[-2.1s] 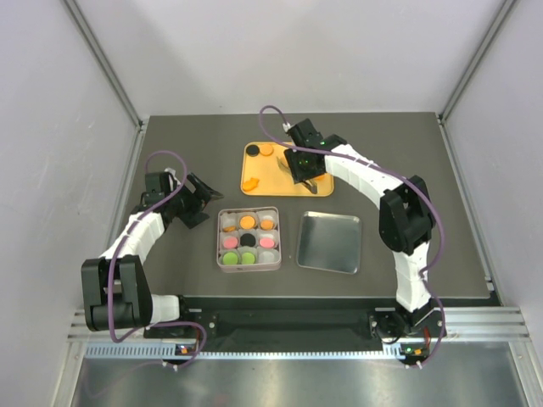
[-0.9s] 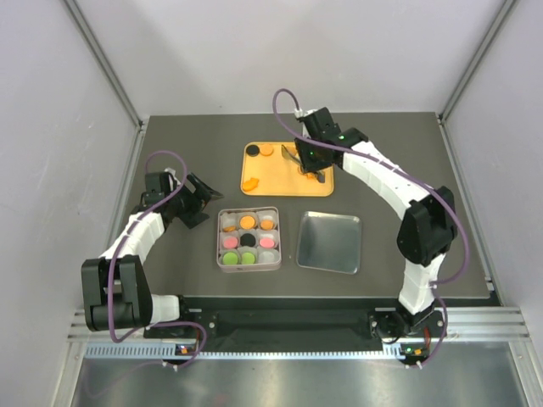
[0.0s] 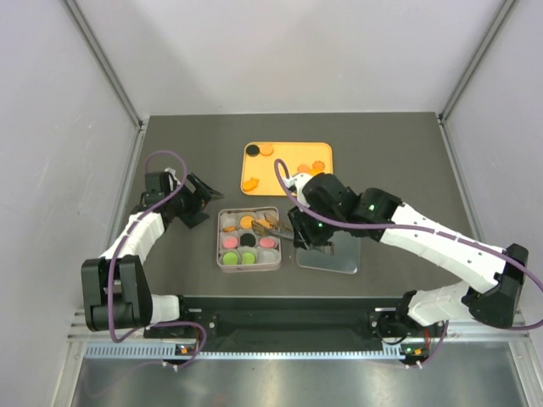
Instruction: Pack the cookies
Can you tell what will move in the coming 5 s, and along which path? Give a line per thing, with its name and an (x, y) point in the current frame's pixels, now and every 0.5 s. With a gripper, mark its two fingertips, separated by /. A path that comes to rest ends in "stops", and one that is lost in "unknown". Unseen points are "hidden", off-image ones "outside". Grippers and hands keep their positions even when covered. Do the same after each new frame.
metal tongs: (290, 235) (289, 259) (291, 260) (293, 258) (294, 258) (294, 256) (294, 252) (338, 207) (377, 168) (384, 177) (382, 181)
round orange cookie: (264, 224) (263, 253) (265, 255) stops
robot's right gripper: (296, 243)/(304, 237) (294, 266)/(301, 260) (297, 266)/(304, 260) (298, 263)/(306, 258) (298, 263)/(307, 257) (298, 262)/(308, 255) (298, 260)/(308, 253) (323, 212)/(335, 209) (374, 171)/(387, 173) (378, 182)/(391, 184) (371, 185)/(393, 191)

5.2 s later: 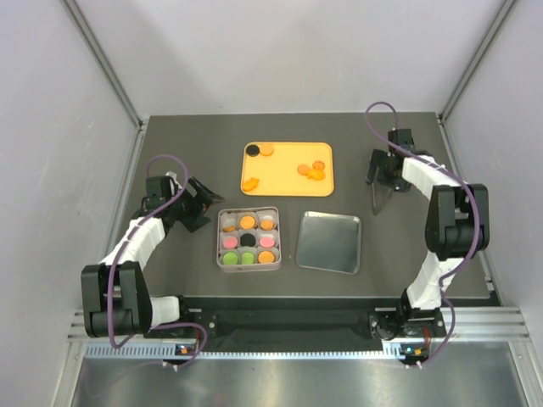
tin lid with rabbit picture: (329, 242) (329, 242) (329, 242) (329, 242) (326, 242) (326, 234) (321, 211) (291, 196) (279, 192) (273, 194) (271, 189)
robot's left gripper: (210, 218)/(223, 199) (209, 219)/(223, 199) (211, 227)/(224, 207) (216, 229)/(230, 210) (222, 230)/(238, 212) (220, 226)/(236, 208) (213, 199)/(231, 184) (241, 190)/(257, 183) (256, 189)/(263, 184) (258, 187)/(259, 186) (258, 185)/(259, 183)
robot's right gripper: (371, 183)/(394, 189) (352, 193)/(376, 195) (350, 228)/(370, 230) (350, 241)/(367, 244) (350, 240)/(357, 241) (360, 231)/(360, 231) (356, 204)/(356, 204) (320, 188)/(320, 188) (307, 185)/(307, 185) (303, 183)/(317, 181) (278, 222)/(295, 202)

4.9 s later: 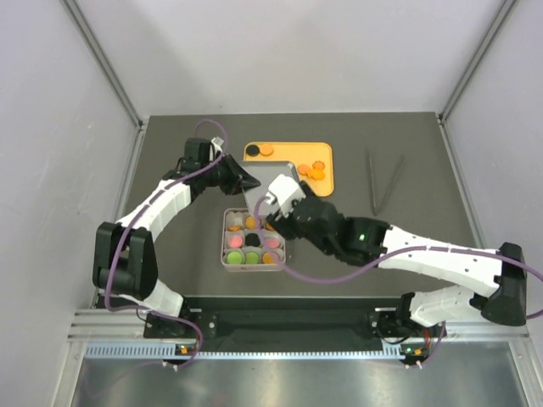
tin lid with rabbit picture: (271, 189) (271, 184) (272, 183) (272, 182) (283, 184) (302, 189) (296, 199) (270, 211) (244, 224) (245, 231) (248, 234)
robot's left gripper: (258, 184)/(259, 182) (255, 182)/(256, 180) (255, 181)/(256, 179) (256, 180)/(257, 178) (250, 179)/(259, 163) (222, 141)/(236, 125) (209, 177)/(225, 162) (200, 197)/(220, 184) (197, 213)/(217, 199) (206, 225)/(224, 212) (210, 226)/(229, 213)
robot's right gripper: (279, 217)/(297, 198) (270, 226)/(281, 203) (269, 217)/(275, 198) (270, 196)/(272, 191) (273, 194)/(274, 192) (282, 197)/(283, 195) (293, 175)/(295, 174) (268, 203)/(269, 204) (252, 215)/(253, 216) (255, 222)/(255, 223) (258, 224)/(259, 225)

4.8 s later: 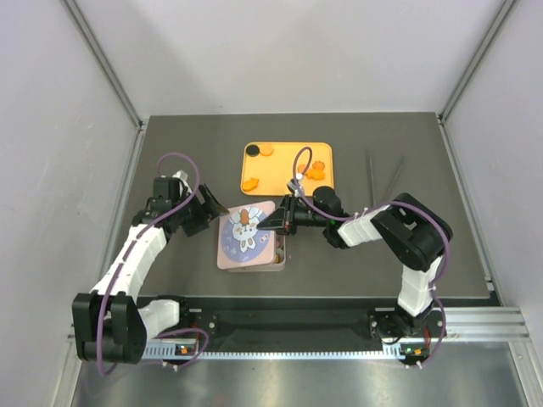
robot's left gripper: (209, 225)/(228, 212) (214, 230)/(234, 217) (219, 234)/(238, 222) (219, 234)/(239, 222) (219, 235)/(238, 223) (220, 236)/(239, 225) (222, 236)/(243, 226) (224, 233)/(246, 224) (224, 233)/(246, 225) (225, 232)/(247, 224) (230, 229)/(251, 222)
robot's right gripper: (257, 225)/(258, 226) (262, 223)/(263, 224) (266, 221)/(267, 223) (265, 224)/(267, 226) (268, 227)/(272, 230) (278, 225)/(288, 229) (279, 229)/(293, 232) (272, 231)/(285, 233) (275, 232)/(284, 233) (275, 232)/(283, 233) (280, 220)/(295, 223)

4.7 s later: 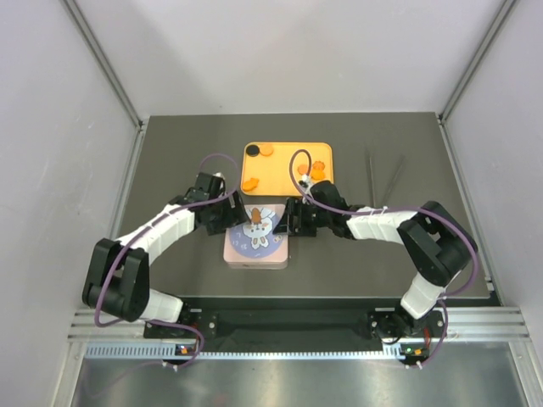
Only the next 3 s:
robot's left gripper: (228, 230)/(250, 223) (230, 229)/(252, 221) (230, 228)/(252, 220) (230, 227)/(251, 219) (233, 225)/(252, 217) (215, 200)/(239, 191) (208, 194)/(233, 185)
robot's right gripper: (275, 231)/(289, 233) (279, 211)/(293, 214) (282, 211)/(288, 213) (285, 208)/(288, 209) (285, 209)/(298, 212) (304, 166)/(325, 169) (333, 162)/(358, 163)

